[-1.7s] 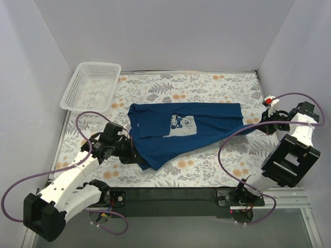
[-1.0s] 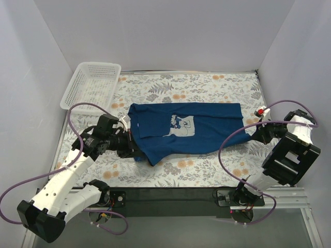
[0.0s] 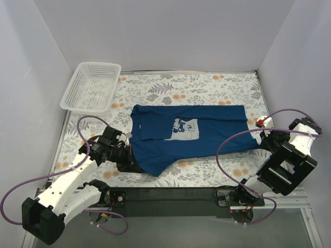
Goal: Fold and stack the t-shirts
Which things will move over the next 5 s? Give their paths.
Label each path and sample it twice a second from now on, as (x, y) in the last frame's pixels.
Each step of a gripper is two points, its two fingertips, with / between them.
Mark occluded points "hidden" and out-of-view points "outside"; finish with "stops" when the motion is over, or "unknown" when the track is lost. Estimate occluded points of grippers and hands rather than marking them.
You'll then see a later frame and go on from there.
navy blue printed t-shirt: (189, 134) (189, 133) (189, 132) (189, 131) (189, 129) (189, 128) stops
robot's left gripper: (145, 170)/(145, 170) (146, 162)/(146, 162) (150, 154)/(150, 154) (151, 139)/(151, 139) (150, 128)/(150, 128) (151, 123)/(151, 123) (150, 119)/(150, 119) (151, 118)/(151, 118) (149, 117)/(149, 117) stops
robot's right gripper: (260, 147)/(260, 147) (257, 149)/(257, 149) (256, 141)/(256, 141) (253, 141)/(253, 141) (253, 136)/(253, 136) (251, 135)/(251, 135) (251, 132)/(251, 132) (249, 132)/(249, 132) stops

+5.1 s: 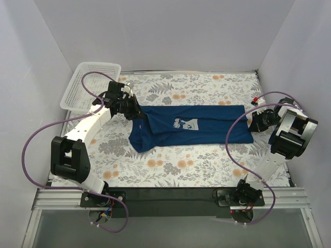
robot's left gripper: (149, 115)/(149, 115) (149, 115)/(149, 115) (150, 114)/(150, 114) (151, 111)/(151, 111) (154, 108)/(154, 108) (160, 106)/(160, 106) (167, 111)/(167, 111) (168, 108)/(168, 108) (168, 111)/(168, 111) (168, 112)/(168, 112) (169, 107)/(169, 107)

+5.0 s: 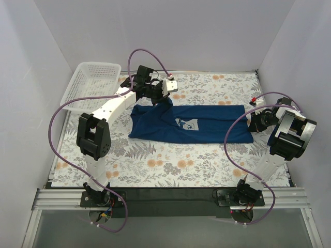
navy blue printed t-shirt: (190, 123) (190, 123) (190, 126) (191, 128) (192, 130) (190, 130) stops
robot's left gripper: (169, 107)/(169, 107) (171, 109)/(171, 109) (163, 123)/(163, 123) (155, 136)/(155, 136) (153, 149)/(153, 149) (159, 138)/(159, 138) (159, 123)/(159, 123) (161, 118)/(161, 118) (160, 119)/(160, 119) (160, 117)/(160, 117) (161, 116)/(161, 116)
robot's right gripper: (248, 130)/(248, 130) (248, 130)/(248, 130) (253, 127)/(253, 127) (258, 136)/(258, 136) (253, 146)/(253, 146) (253, 140)/(253, 140) (252, 142)/(252, 142) (253, 141)/(253, 141) (253, 138)/(253, 138) stops

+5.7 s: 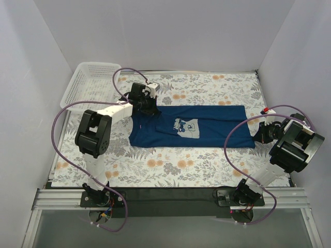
robot's left gripper: (161, 113)/(161, 113) (160, 115)/(160, 115) (160, 114)/(160, 114) (160, 113)/(160, 113) (160, 113)/(160, 113) (157, 110)/(162, 107) (147, 96)/(152, 92) (139, 140)/(143, 131) (137, 145)/(141, 136) stops
robot's right gripper: (253, 138)/(253, 138) (253, 139)/(253, 139) (253, 138)/(253, 138) (253, 136)/(253, 136) (254, 136)/(254, 136) (253, 135)/(256, 135) (247, 123)/(251, 121) (175, 128)/(176, 122) (156, 132)/(157, 127) (158, 129)/(159, 127) (162, 118)/(162, 118)

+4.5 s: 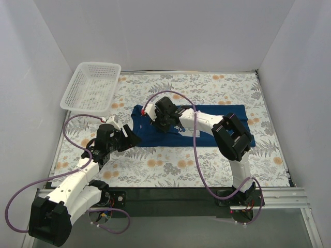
robot's left gripper: (137, 144)/(140, 136) (137, 145)/(141, 137) (137, 146)/(141, 138) (138, 139)/(142, 133) (142, 133)/(146, 128) (145, 132)/(146, 132) (141, 133)/(141, 133) (132, 121)/(141, 111) (134, 151)/(136, 137) (135, 151)/(136, 136) (151, 121)/(152, 117)
robot's right gripper: (158, 129)/(158, 127) (163, 116)/(163, 116) (176, 108)/(176, 108) (183, 110)/(185, 108) (174, 123)/(175, 120) (187, 129)/(188, 127) (221, 128)/(223, 126) (241, 130)/(247, 128) (233, 135)/(236, 127) (202, 119)/(205, 112) (171, 105)/(171, 105)

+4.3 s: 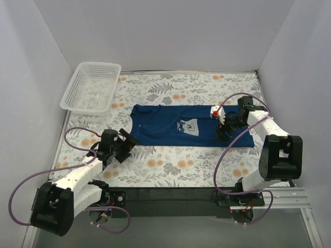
robot's left gripper: (135, 153)/(136, 138) (139, 139)/(141, 128) (160, 112)/(161, 110) (164, 110)/(165, 109) (159, 106)/(160, 104) (148, 97)/(154, 87) (134, 133)/(135, 121) (135, 153)/(134, 141) (134, 141)/(134, 138) (133, 125)/(133, 125) (132, 116)/(132, 114)
robot's right gripper: (216, 138)/(218, 129) (176, 103)/(177, 101) (173, 114)/(173, 114) (175, 119)/(175, 119) (176, 119)/(176, 119) (185, 107)/(189, 102) (217, 99)/(222, 90) (219, 117)/(223, 110) (215, 126)/(218, 119) (214, 127)/(217, 119) (198, 111)/(203, 105)

